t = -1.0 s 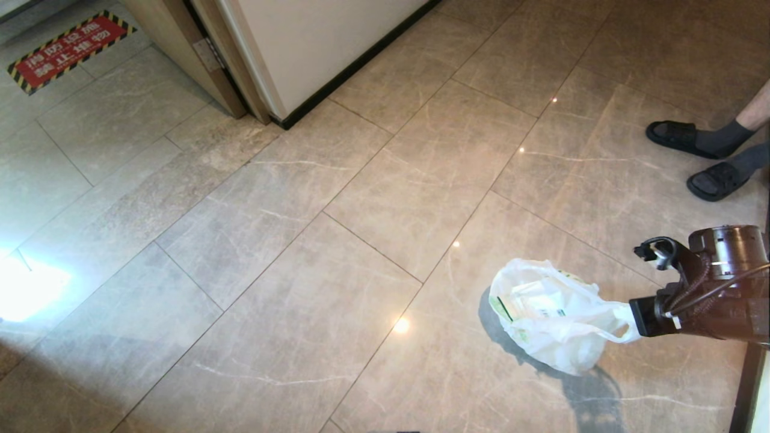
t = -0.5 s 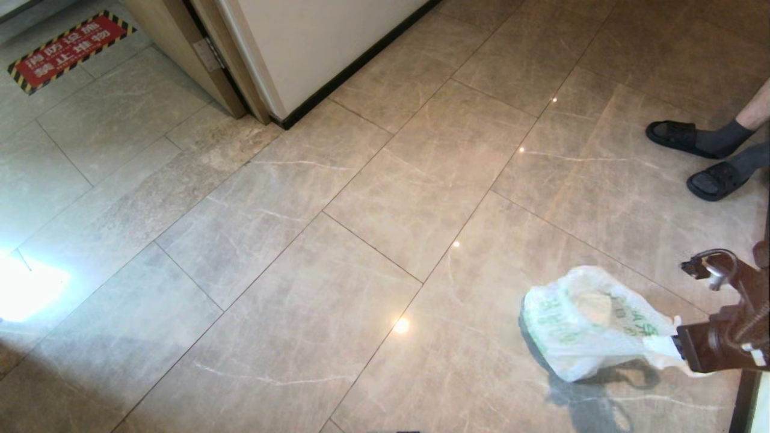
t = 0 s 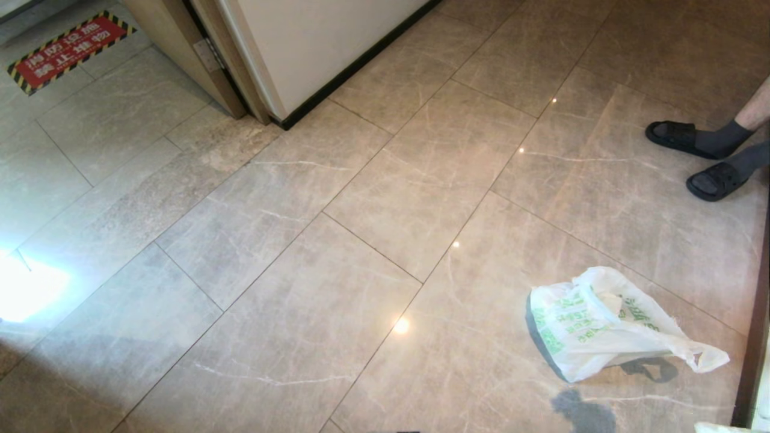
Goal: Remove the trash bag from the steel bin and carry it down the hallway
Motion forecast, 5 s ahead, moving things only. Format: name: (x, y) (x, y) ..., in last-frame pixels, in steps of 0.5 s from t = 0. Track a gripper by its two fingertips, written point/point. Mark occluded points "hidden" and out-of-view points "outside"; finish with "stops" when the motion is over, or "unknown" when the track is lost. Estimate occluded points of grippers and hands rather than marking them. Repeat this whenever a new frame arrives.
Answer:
robot's right gripper: (692, 430)/(758, 410) outside outside outside outside outside outside outside outside outside outside

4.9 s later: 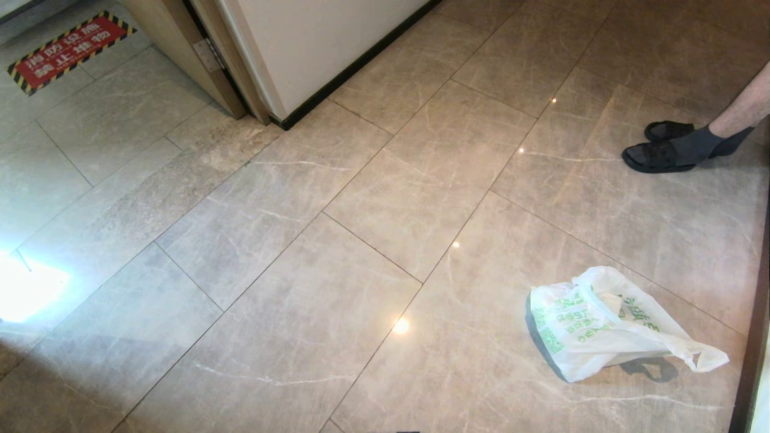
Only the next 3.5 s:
white plastic trash bag with green print: (605, 325) (605, 325) (605, 325) (601, 336) (596, 346) (591, 359) (587, 375) (585, 387)

